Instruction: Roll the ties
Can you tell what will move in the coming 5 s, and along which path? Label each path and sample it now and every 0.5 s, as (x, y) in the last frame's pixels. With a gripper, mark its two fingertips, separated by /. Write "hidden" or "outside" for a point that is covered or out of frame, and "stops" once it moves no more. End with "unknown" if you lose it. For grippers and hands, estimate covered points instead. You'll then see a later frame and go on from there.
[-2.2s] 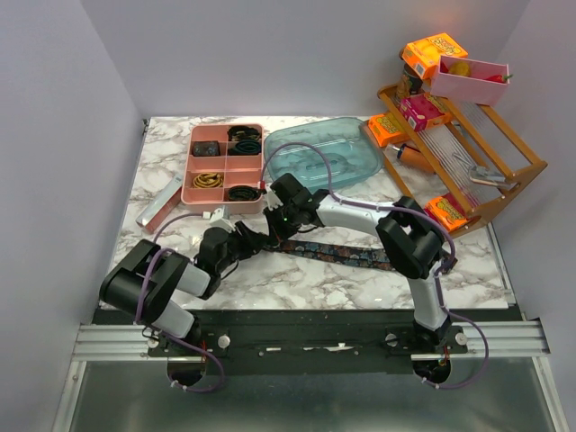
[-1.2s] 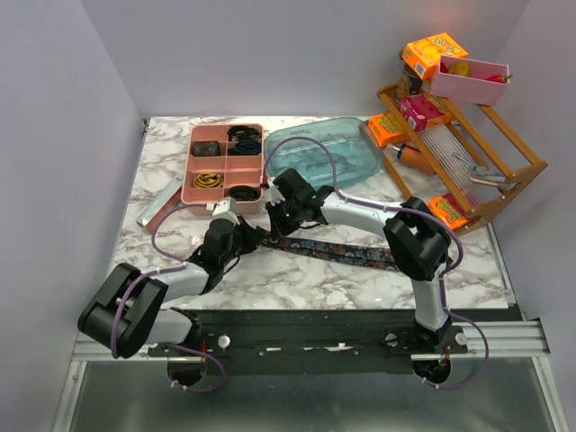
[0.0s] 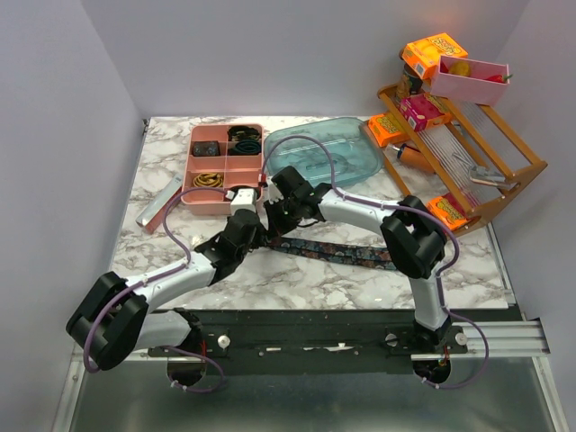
robot's left gripper: (258, 228)/(260, 228) (263, 229)/(265, 229) (262, 229)/(264, 229) (266, 235)/(268, 235) (270, 237)/(272, 237) (270, 239)/(286, 241) (261, 235)/(280, 234) (240, 233)/(261, 227) (250, 242)/(266, 235) (261, 242)/(270, 237) (270, 241)/(271, 240)
robot's right gripper: (269, 237)/(269, 237) (265, 243)/(265, 243) (263, 243)/(263, 243) (270, 243)/(270, 243) (289, 235)/(289, 235) (297, 236)/(297, 236) (285, 227)/(285, 227) (272, 235)/(272, 235) (275, 238)/(275, 238) (280, 241)/(280, 241) (281, 241)/(281, 241)

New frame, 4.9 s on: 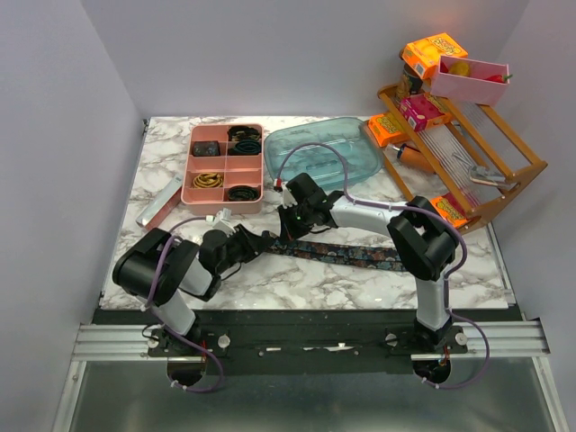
robot's left gripper: (269, 241)/(272, 239) (269, 240)/(271, 239) (266, 234)/(269, 233) (271, 233)/(274, 232) (273, 234)/(277, 234) (271, 235)/(275, 235) (261, 239)/(265, 239) (271, 242)/(274, 242) (273, 242)/(286, 246) (280, 244)/(298, 250) (275, 235)/(299, 242)
robot's right gripper: (281, 241)/(281, 241) (282, 237)/(282, 237) (284, 238)/(284, 238) (282, 240)/(282, 240) (280, 243)/(280, 243) (278, 243)/(278, 243) (284, 229)/(284, 229) (294, 232)/(294, 232) (297, 230)/(297, 230) (297, 231)/(297, 231) (300, 224)/(300, 224)

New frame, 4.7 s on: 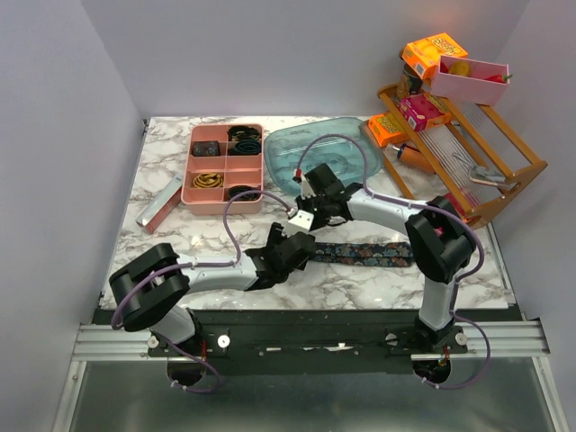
dark floral tie: (348, 254) (346, 254) (345, 254) (345, 254) (346, 254) (342, 253) (335, 252) (328, 250) stops
robot's left gripper: (281, 243)/(301, 250) (263, 227)/(288, 230) (258, 231)/(279, 228) (266, 244)/(283, 239) (278, 245)/(286, 243) (280, 244)/(284, 243) (267, 234)/(272, 233) (257, 238)/(262, 238) (261, 239)/(266, 239) (263, 240)/(269, 240) (267, 238)/(273, 239)
robot's right gripper: (299, 231)/(299, 231) (298, 226)/(298, 226) (286, 237)/(286, 237) (290, 242)/(290, 242) (292, 243)/(292, 243) (292, 242)/(292, 242) (285, 232)/(285, 232) (280, 239)/(280, 239) (274, 247)/(274, 247) stops

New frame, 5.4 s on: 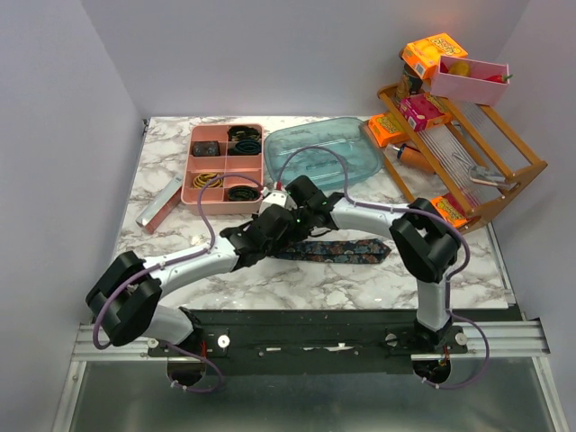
dark floral tie: (328, 251) (331, 252) (334, 252) (335, 251) (334, 251) (333, 251) (333, 251) (337, 250) (334, 247) (323, 240) (313, 234)
robot's left gripper: (269, 237)/(274, 238) (273, 240)/(278, 242) (277, 243)/(292, 250) (288, 240)/(312, 250) (259, 232)/(286, 233) (259, 243)/(279, 237) (273, 244)/(287, 240) (286, 248)/(291, 246) (283, 244)/(287, 242) (269, 233)/(274, 231) (257, 229)/(264, 228)
robot's right gripper: (279, 247)/(279, 247) (300, 236)/(300, 236) (311, 240)/(311, 240) (310, 236)/(310, 236) (295, 235)/(295, 235) (290, 239)/(290, 239) (292, 243)/(292, 243) (294, 242)/(294, 242) (294, 239)/(294, 239) (288, 229)/(288, 229) (282, 236)/(282, 236)

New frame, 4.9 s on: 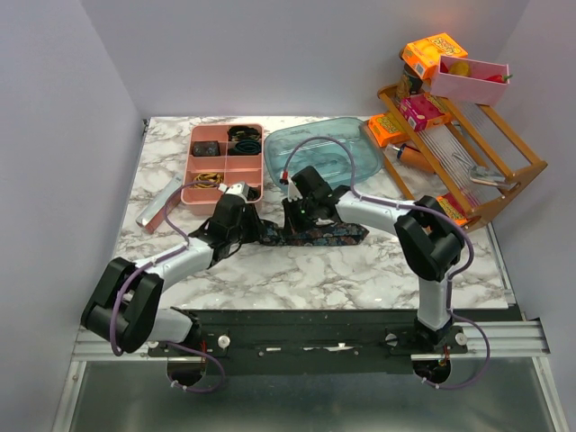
robot's left gripper: (258, 230)/(265, 229) (259, 227)/(267, 227) (266, 225)/(276, 226) (266, 223)/(276, 224) (261, 220)/(271, 221) (261, 219)/(270, 221) (260, 219)/(270, 221) (261, 219)/(271, 220) (266, 218)/(275, 219) (269, 214)/(278, 216) (260, 213)/(268, 215)
robot's right gripper: (283, 235)/(283, 235) (274, 238)/(274, 238) (274, 241)/(274, 241) (275, 240)/(275, 240) (284, 230)/(284, 230) (291, 230)/(291, 230) (291, 230)/(291, 230) (292, 230)/(292, 230) (300, 231)/(300, 231) (303, 226)/(303, 226) (309, 225)/(309, 225)

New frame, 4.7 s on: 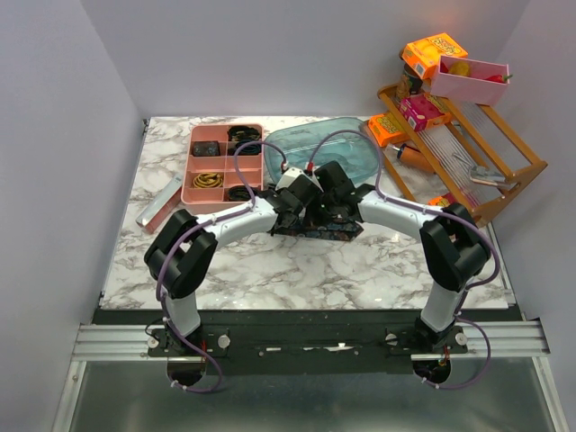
dark floral tie: (315, 229) (312, 229) (309, 229) (306, 229) stops
robot's left gripper: (267, 213)/(276, 215) (261, 213)/(268, 216) (266, 216)/(275, 221) (277, 220)/(295, 227) (256, 201)/(282, 203) (249, 224)/(270, 218) (257, 224)/(274, 219) (264, 226)/(274, 222) (268, 223)/(274, 221) (271, 218)/(277, 218) (270, 213)/(276, 214)
robot's right gripper: (303, 225)/(303, 225) (314, 224)/(314, 224) (318, 223)/(318, 223) (319, 221)/(319, 221) (301, 214)/(301, 214) (285, 218)/(285, 218) (285, 221)/(285, 221) stops

